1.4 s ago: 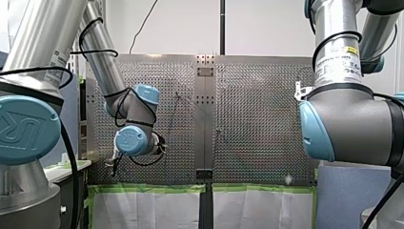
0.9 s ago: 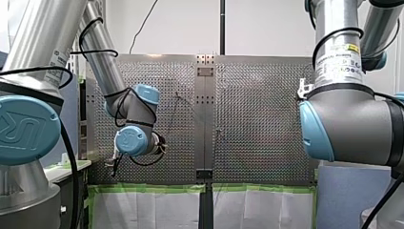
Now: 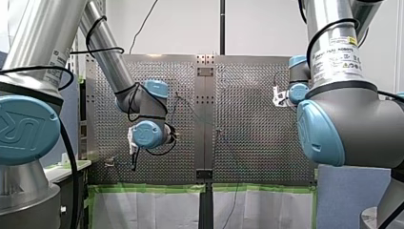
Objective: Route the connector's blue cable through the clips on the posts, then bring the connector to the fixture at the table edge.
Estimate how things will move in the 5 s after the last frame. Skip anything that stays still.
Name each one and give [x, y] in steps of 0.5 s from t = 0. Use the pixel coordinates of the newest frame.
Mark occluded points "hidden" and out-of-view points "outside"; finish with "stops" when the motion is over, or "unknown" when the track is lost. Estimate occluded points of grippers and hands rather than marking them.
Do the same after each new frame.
robot's right gripper: [296, 99] [282, 108] [270, 121] [259, 121] [248, 120] [237, 125] [224, 125] stops

